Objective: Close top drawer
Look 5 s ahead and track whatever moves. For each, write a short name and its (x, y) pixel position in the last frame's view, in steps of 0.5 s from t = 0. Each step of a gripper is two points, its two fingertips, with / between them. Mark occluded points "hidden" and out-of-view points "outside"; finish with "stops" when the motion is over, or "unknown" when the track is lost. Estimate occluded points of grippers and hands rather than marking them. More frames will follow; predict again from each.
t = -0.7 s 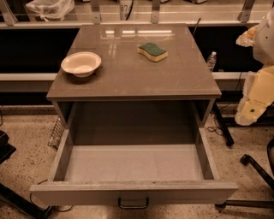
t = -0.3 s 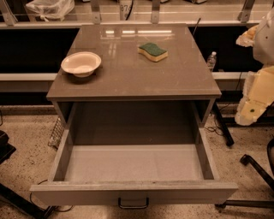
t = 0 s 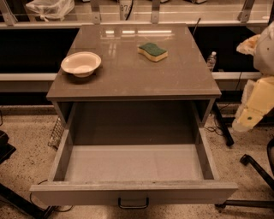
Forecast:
gray drawer with black handle: (134, 154) (134, 154) (134, 154) (134, 154) (134, 154) (134, 154) (134, 152) (134, 149) (134, 143) (134, 136) (133, 131)
robot gripper with yellow fingers: (237, 50)/(237, 129) (234, 102)/(227, 146) (230, 154)/(226, 172) (228, 200)/(228, 203) (220, 212)/(220, 216) (210, 214)/(209, 217) (203, 202)/(202, 206) (198, 189)/(196, 192) (196, 181)/(194, 184) (190, 170)/(189, 173) (185, 162)/(184, 165)

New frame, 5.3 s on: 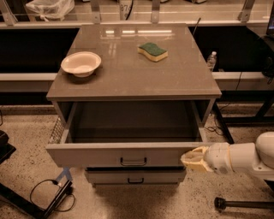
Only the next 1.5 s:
gray drawer with black handle: (133, 128) (133, 122) (133, 117) (133, 113)
robot gripper with yellow fingers: (182, 157)/(181, 160) (176, 149)/(175, 152) (171, 141)/(170, 144) (167, 136)/(166, 138)

